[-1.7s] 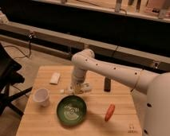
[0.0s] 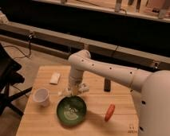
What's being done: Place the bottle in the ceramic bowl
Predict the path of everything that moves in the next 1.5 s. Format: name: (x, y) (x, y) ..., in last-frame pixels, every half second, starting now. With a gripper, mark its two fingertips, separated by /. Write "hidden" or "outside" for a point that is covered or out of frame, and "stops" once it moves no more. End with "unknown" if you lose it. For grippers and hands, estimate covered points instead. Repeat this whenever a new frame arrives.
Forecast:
small clear bottle with white cap: (75, 90) (74, 90) (74, 94) (75, 99)
robot's right gripper: (73, 94)/(71, 89) (73, 94)/(71, 89) (72, 96)/(72, 94) (75, 105)/(71, 95)

